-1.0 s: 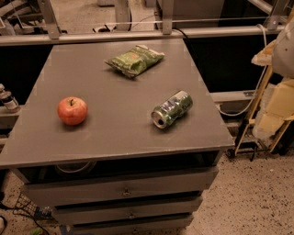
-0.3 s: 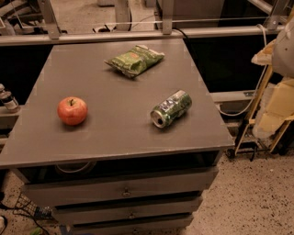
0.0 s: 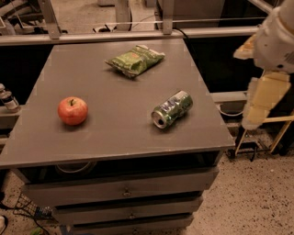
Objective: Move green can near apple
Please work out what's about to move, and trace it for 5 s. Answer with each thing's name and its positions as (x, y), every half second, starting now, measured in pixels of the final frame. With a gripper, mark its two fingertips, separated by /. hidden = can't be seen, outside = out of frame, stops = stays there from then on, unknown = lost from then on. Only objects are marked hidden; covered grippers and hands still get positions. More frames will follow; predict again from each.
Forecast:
green soda can: (172, 109) (171, 109) (171, 109) (171, 109) (170, 108) (165, 101) (160, 94) (152, 89) (139, 91) (120, 98) (107, 106)
robot gripper: (249, 127)/(234, 56) (221, 117)/(193, 57) (203, 120)/(172, 66) (189, 122)/(161, 77) (184, 118)/(164, 87) (179, 110)/(162, 82) (174, 101)/(159, 78) (167, 96)/(154, 75) (155, 96)/(142, 76) (134, 100)/(118, 82) (123, 105)/(104, 89)

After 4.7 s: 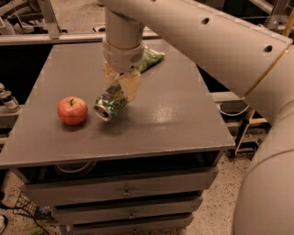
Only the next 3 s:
green soda can: (113, 101) (104, 109) (101, 112) (99, 113) (98, 115) (100, 114) (103, 113)
robot gripper: (128, 101)/(110, 84) (121, 107)/(101, 91) (117, 110)/(97, 95) (115, 112)/(95, 96) (113, 113)/(93, 97) (126, 113)/(92, 88) (138, 113)/(90, 79)

